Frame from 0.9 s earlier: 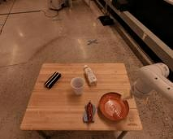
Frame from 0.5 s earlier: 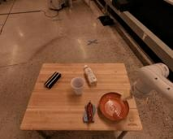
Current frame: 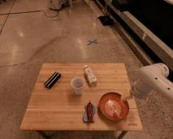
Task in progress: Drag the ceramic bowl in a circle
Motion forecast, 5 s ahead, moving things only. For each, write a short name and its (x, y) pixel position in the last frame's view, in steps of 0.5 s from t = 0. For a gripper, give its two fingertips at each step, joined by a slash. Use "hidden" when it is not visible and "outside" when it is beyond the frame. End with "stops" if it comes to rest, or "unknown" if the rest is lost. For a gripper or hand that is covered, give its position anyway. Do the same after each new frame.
red-brown ceramic bowl: (114, 106) (114, 106) (114, 106) (114, 106) (115, 107) (115, 107) (126, 103) (118, 99) (111, 98) (113, 103) (117, 98)
robot's right gripper: (141, 101)/(121, 99) (141, 101)/(121, 99) (141, 101)/(121, 99) (140, 106)/(121, 104) (137, 111)/(120, 109) (133, 110)/(128, 109) (137, 104)/(135, 104) (129, 98)/(128, 98) (120, 101)/(119, 101) (130, 108)/(129, 108) (139, 103)/(138, 103)

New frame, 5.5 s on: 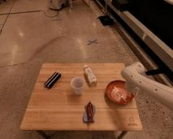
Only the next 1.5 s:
red-brown ceramic bowl: (120, 92) (107, 94) (111, 104) (119, 103)
robot's right gripper: (127, 94)/(126, 94) (118, 97)/(117, 97) (126, 106)/(122, 106) (138, 105)/(123, 103)

